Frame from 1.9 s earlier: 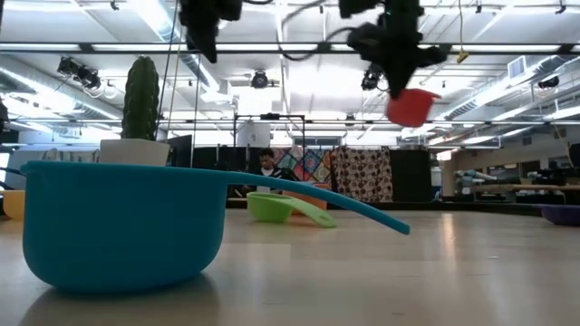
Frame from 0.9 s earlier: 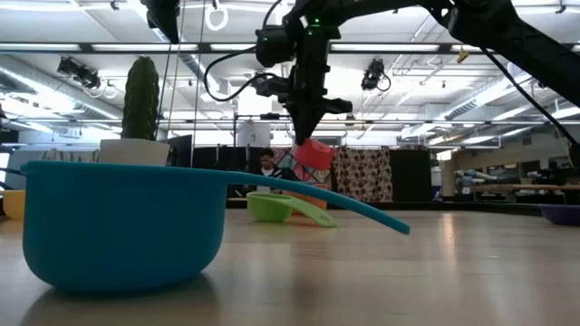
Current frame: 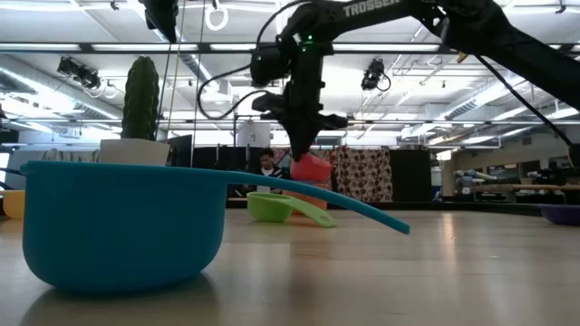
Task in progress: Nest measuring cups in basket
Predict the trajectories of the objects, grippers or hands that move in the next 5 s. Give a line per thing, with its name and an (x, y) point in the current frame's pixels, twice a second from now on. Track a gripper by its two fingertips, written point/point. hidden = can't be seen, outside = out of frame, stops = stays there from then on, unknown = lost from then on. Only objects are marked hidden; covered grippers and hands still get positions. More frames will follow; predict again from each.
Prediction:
red measuring cup: (311, 169) (314, 185) (315, 191) stops
robot's left gripper: (173, 43)/(173, 42) (173, 43)/(173, 42) (173, 43)/(173, 43) (185, 64)/(185, 63) (221, 138)/(221, 137) (241, 149)/(241, 149) (264, 184)/(264, 184) (279, 198)/(279, 198) (285, 197)/(285, 196) (290, 192)/(290, 192) (250, 160)/(249, 160)
robot's right gripper: (299, 161)/(300, 161) (298, 178)/(304, 179) (291, 170)/(300, 173) (307, 88)/(315, 94) (345, 111)/(353, 114) (354, 160)/(361, 162) (350, 171)/(355, 173) (353, 185)/(358, 187) (334, 183)/(338, 186) (324, 179)/(328, 184) (350, 112)/(354, 118)

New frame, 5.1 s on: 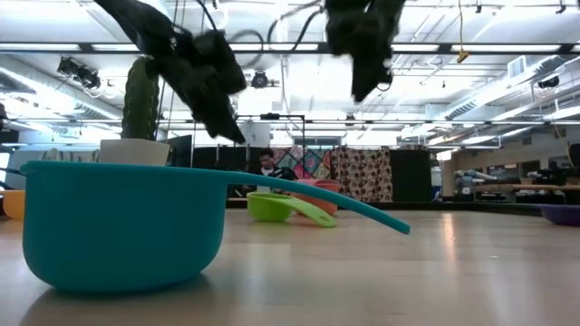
teal measuring cup: (141, 224) (141, 224) (141, 224) (141, 224) (141, 224) (141, 224) (141, 224) (137, 212) (126, 182) (159, 155) (203, 130)
robot's left gripper: (244, 143)/(244, 143) (202, 99)/(201, 98) (181, 68)/(172, 53) (183, 76)/(169, 46) (143, 152)/(114, 120) (181, 182)/(163, 156) (153, 207)/(125, 186) (151, 245)/(124, 231) (154, 249)/(151, 247) (176, 185)/(174, 184) (221, 150)/(219, 150)
robot's right gripper: (356, 95)/(358, 102) (384, 40)/(387, 51) (402, 39)/(405, 50) (433, 35)/(429, 48) (436, 37)/(432, 49) (444, 37)/(439, 49) (449, 32)/(441, 45) outside/(456, 17) outside/(462, 11) outside/(462, 11) outside/(438, 9)

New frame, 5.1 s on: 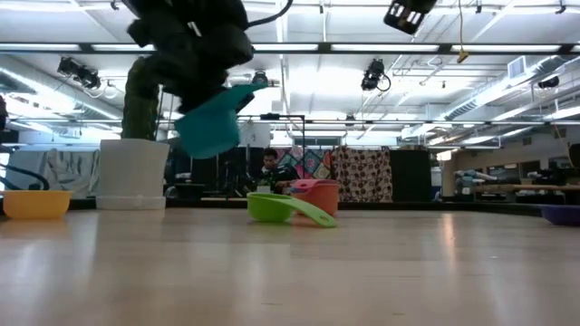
red measuring cup: (316, 193) (316, 193) (316, 193) (316, 193) (315, 193) (309, 193) (304, 193) stops
orange measuring cup: (315, 199) (315, 199) (315, 199) (315, 199) (315, 199) (308, 199) (303, 199) (302, 199) stops
teal measuring cup: (212, 125) (240, 136) (268, 147) (295, 158) (302, 163) (304, 169) (302, 172) (304, 174) (303, 181) (302, 186) (302, 187)
robot's left gripper: (235, 145)/(234, 145) (274, 125)/(273, 126) (299, 138)/(299, 139) (316, 153)/(315, 153) (321, 158)/(321, 159) (325, 167)/(323, 168) (322, 169)/(320, 171) (323, 171)/(321, 173) (317, 174)/(312, 178) (316, 155)/(310, 160) (280, 104)/(276, 106)
robot's right gripper: outside/(417, 7) (377, 30)/(379, 43) (371, 49)/(375, 59) (379, 61)/(385, 69) (383, 64)/(389, 72) (391, 66)/(396, 73) (394, 66)/(399, 74) (394, 66)/(399, 74) (394, 66)/(399, 74) (395, 66)/(399, 74) (418, 59)/(418, 67)

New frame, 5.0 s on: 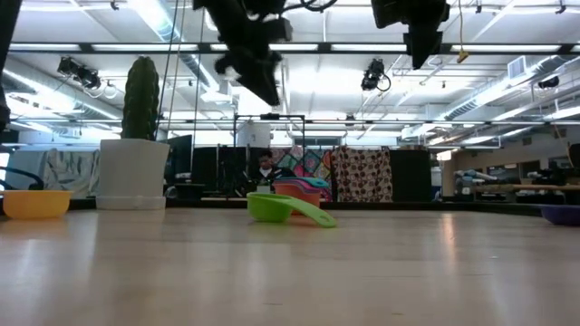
yellow measuring cup: (34, 204) (34, 204) (34, 204) (34, 204) (34, 204) (34, 204) (32, 204) (30, 201) (73, 175) (190, 114) (251, 117)
robot's left gripper: (280, 104)/(276, 106) (198, 95)/(197, 91) (112, 97)/(117, 98) (19, 145)/(23, 152) (26, 178)/(30, 185) (46, 178)/(52, 185) (34, 186)/(39, 194) (29, 210)/(33, 217) (66, 203)/(66, 204) (211, 117)/(212, 117) (286, 113)/(288, 113)
robot's right gripper: (418, 59)/(418, 67) (423, 54)/(420, 63) (421, 48)/(420, 58) (422, 46)/(421, 57) (424, 44)/(422, 55) (424, 44)/(422, 55) (424, 44)/(422, 55) (424, 44)/(422, 55) (424, 45)/(421, 55) (433, 27)/(428, 37) (430, 31)/(426, 39)

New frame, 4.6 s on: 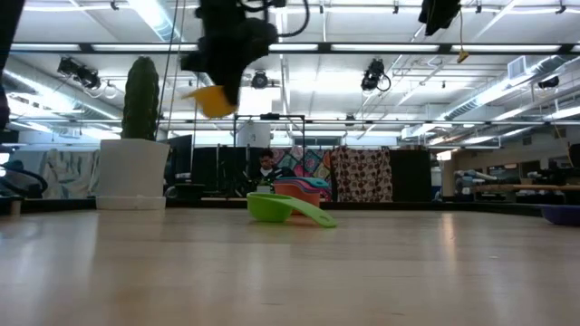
yellow measuring cup: (214, 101) (260, 121) (289, 137) (294, 154) (291, 171) (292, 175) (295, 174) (300, 181) stops
robot's left gripper: (229, 109)/(231, 109) (296, 118)/(298, 117) (305, 141)/(307, 141) (315, 157)/(317, 157) (304, 177)/(306, 177) (309, 182)/(312, 181) (310, 181)/(313, 181) (309, 181)/(319, 178) (314, 168)/(331, 158) (304, 102)/(314, 87) (274, 89)/(276, 74)
robot's right gripper: (434, 24)/(429, 34) (428, 33)/(424, 41) (421, 39)/(419, 46) (419, 48)/(419, 52) (419, 48)/(418, 52) (419, 48)/(418, 52) (419, 48)/(418, 52) (419, 48)/(418, 52) (419, 48)/(418, 52) (425, 32)/(422, 40) (442, 16)/(434, 27)

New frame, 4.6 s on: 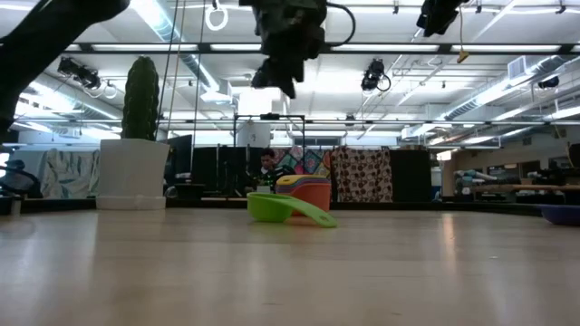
green measuring cup: (281, 208) (281, 208) (281, 208) (281, 208) (282, 208) (286, 206) (283, 197) (282, 170) (281, 143) (282, 131) (289, 142)
robot's left gripper: (293, 97)/(301, 83) (275, 86)/(276, 71) (259, 119)/(256, 109) (273, 185)/(266, 182) (260, 216)/(251, 217) (269, 220)/(265, 222) (254, 214)/(254, 214) (227, 131)/(225, 131) (260, 135)/(258, 135) (287, 135)/(286, 136) (283, 154)/(281, 155)
robot's right gripper: (432, 25)/(426, 35) (444, 13)/(435, 24) (455, 4)/(444, 17) (461, 1)/(450, 14) (461, 1)/(450, 14) (461, 1)/(449, 14) (461, 1)/(449, 14) (457, 4)/(448, 17) (433, 27)/(433, 36) (415, 24)/(418, 33) (414, 27)/(416, 35)

